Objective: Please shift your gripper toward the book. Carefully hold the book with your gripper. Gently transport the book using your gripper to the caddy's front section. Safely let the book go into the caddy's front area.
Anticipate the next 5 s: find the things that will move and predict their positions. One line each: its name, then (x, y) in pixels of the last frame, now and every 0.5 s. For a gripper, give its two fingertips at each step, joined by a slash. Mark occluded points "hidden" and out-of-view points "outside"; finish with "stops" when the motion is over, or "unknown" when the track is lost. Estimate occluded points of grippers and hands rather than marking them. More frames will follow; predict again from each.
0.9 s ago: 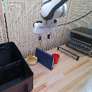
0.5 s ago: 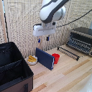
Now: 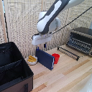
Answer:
dark blue book: (45, 59) (45, 59) (45, 59) (44, 59) (45, 55) (48, 47) (49, 41) (50, 37) (51, 32) (46, 33) (42, 34)
gripper: (45, 47)/(39, 49) (47, 54)/(40, 56) (46, 55)/(41, 57) (45, 55)/(43, 56) (46, 53)/(44, 53) (47, 43)/(45, 43) (50, 36)/(48, 36) (53, 30)/(51, 30) (51, 28)/(49, 29) (48, 29)/(46, 29) (45, 29)/(43, 29)

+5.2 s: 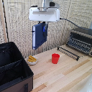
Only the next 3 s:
dark blue book: (40, 35) (35, 39) (28, 42) (23, 44) (17, 50) (13, 57) (8, 65)
gripper: (44, 30)/(41, 30) (39, 34)/(37, 34) (33, 36)/(31, 36) (28, 38)/(26, 37) (23, 42)/(21, 41) (19, 48)/(17, 47) (13, 56)/(11, 55)

